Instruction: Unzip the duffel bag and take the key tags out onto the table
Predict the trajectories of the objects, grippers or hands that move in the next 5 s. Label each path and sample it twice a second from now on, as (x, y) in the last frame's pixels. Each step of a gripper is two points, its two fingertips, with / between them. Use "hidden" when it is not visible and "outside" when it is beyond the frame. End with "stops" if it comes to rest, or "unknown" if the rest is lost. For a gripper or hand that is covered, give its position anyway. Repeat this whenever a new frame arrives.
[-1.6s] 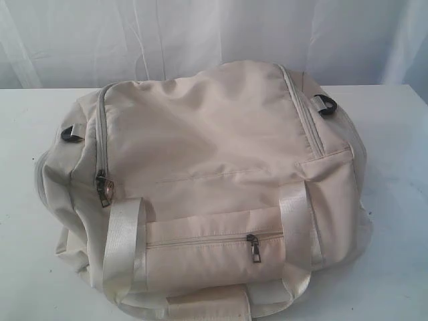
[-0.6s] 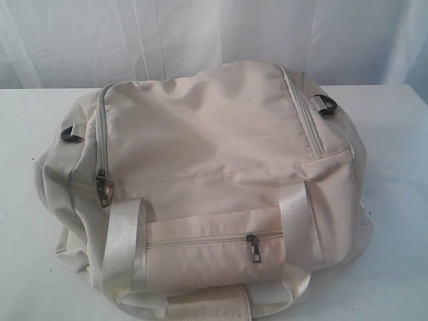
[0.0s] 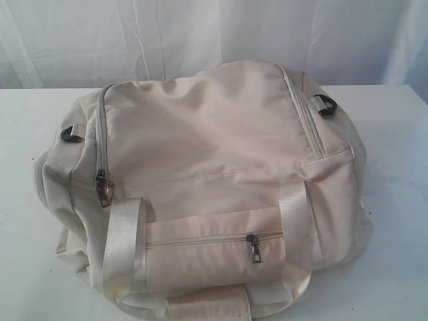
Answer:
beige duffel bag: (206, 186) (206, 186) (206, 186) (206, 186) (206, 186) (206, 186) (209, 187) (213, 190) (231, 201) stops
left gripper: outside outside outside (0, 284)/(32, 232) (0, 262)/(33, 210) (6, 240)/(33, 185) (11, 234)/(33, 178) (13, 231)/(35, 176) (35, 241)/(53, 182) (39, 237)/(102, 209) (168, 199)/(176, 180)
right gripper: outside outside outside (366, 227)/(359, 197) (231, 215)/(226, 198) (139, 235)/(141, 212) (141, 271)/(149, 250) (185, 311)/(195, 298) (264, 320)/(274, 311) (274, 320)/(284, 311) (282, 320)/(292, 311)

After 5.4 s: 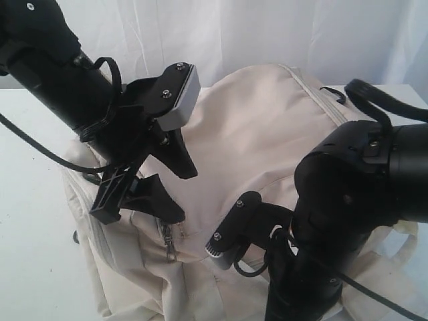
left gripper: (184, 217)/(196, 175) (185, 237)/(196, 196) (182, 243)/(189, 217) (183, 233)/(187, 224) (167, 217)/(172, 210) (152, 199)/(158, 192) (124, 157)/(130, 151) (118, 144)/(124, 137) (120, 142)/(125, 135) (125, 146)/(130, 139) (133, 153)/(139, 145)
right gripper: (286, 320)/(296, 311) (286, 320)/(296, 311) (282, 320)/(292, 311) (282, 320)/(292, 311) (279, 320)/(289, 311) (278, 320)/(288, 311) (282, 319)/(292, 309) (272, 305)/(245, 280) (171, 270)/(138, 240) (155, 275)/(138, 242) (199, 292)/(191, 266)

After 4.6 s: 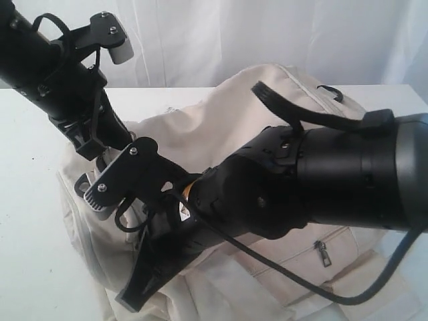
beige duffel bag: (234, 201) (240, 202) (245, 204) (252, 204) (253, 204) (255, 203) (258, 201) (262, 201) (267, 202) stops
left gripper: (126, 148)/(132, 140) (135, 154)/(140, 147) (143, 160)/(148, 152) (146, 160)/(153, 153) (142, 155)/(148, 148) (146, 148)/(152, 142) (153, 142)/(159, 135) (161, 137)/(167, 130) (168, 135)/(174, 127) (170, 132)/(175, 125) (168, 130)/(173, 123)
right gripper: (157, 278)/(144, 244) (209, 296)/(203, 272) (257, 312)/(257, 296) (291, 319)/(291, 303) (215, 283)/(194, 258) (202, 290)/(189, 262) (211, 309)/(215, 282) (243, 320)/(256, 297) (306, 320)/(319, 301) (344, 320)/(349, 299) (273, 319)/(252, 288)

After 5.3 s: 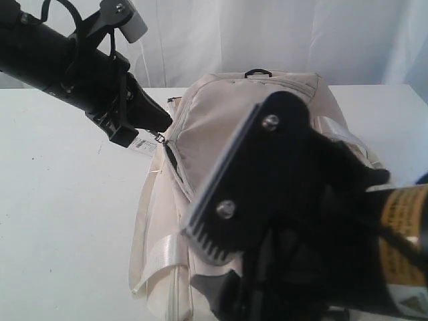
beige duffel bag: (269, 204) (269, 204) (269, 204) (270, 207) (269, 211) (268, 214) (267, 216) (267, 217) (267, 218) (267, 219) (265, 223)
left gripper: (167, 129)/(172, 122) (169, 131)/(174, 123) (171, 132)/(176, 124) (173, 130)/(179, 122) (149, 126)/(154, 117) (125, 121)/(130, 112) (120, 119)/(125, 109) (129, 118)/(134, 107) (137, 116)/(142, 104) (143, 111)/(147, 99) (154, 137)/(159, 126)
right gripper: (231, 318)/(194, 281) (231, 319)/(211, 290) (231, 320)/(227, 299) (257, 320)/(264, 311) (291, 320)/(298, 308) (324, 320)/(331, 305) (301, 295)/(301, 275) (240, 252)/(228, 225) (189, 219)/(173, 189) (182, 230)/(185, 210) (189, 275)/(195, 258)

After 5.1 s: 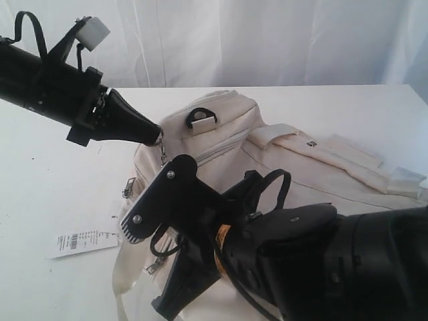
left gripper: (156, 142)/(161, 132) (172, 144)/(177, 135) (183, 154)/(188, 144) (174, 156)/(180, 147) (165, 158)/(171, 149) (159, 162)/(166, 154) (140, 174)/(147, 165) (129, 162)/(136, 151) (119, 163)/(126, 151) (108, 158)/(114, 145) (105, 164)/(112, 152)
right gripper: (191, 284)/(197, 267) (194, 301)/(201, 284) (197, 308)/(204, 291) (247, 292)/(255, 263) (298, 277)/(306, 234) (342, 271)/(332, 224) (338, 234)/(318, 182) (401, 213)/(379, 187) (425, 224)/(411, 211) (391, 261)/(387, 246) (365, 240)/(360, 229)

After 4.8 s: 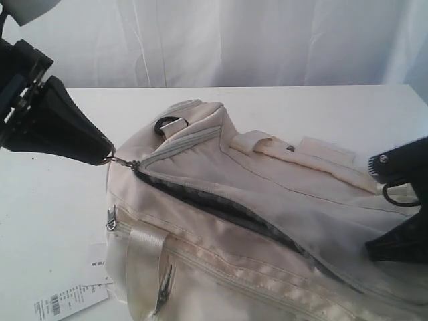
beige duffel bag: (259, 224) (261, 224) (264, 221) (265, 219) stops
left gripper: (104, 162)/(112, 149) (106, 168)/(113, 156) (120, 177)/(126, 164) (132, 169)/(137, 156) (143, 161)/(149, 148) (150, 150)/(156, 138) (150, 148)/(156, 137) (156, 151)/(161, 140) (160, 148)/(165, 138) (144, 142)/(151, 131) (139, 143)/(146, 132)
right gripper: (372, 258)/(366, 245) (354, 214)/(349, 203) (304, 161)/(300, 150) (281, 167)/(264, 149) (258, 174)/(228, 148) (221, 234)/(179, 199) (207, 234)/(171, 200) (217, 244)/(187, 209) (215, 244)/(188, 209) (200, 225)/(171, 197) (188, 223)/(162, 198)

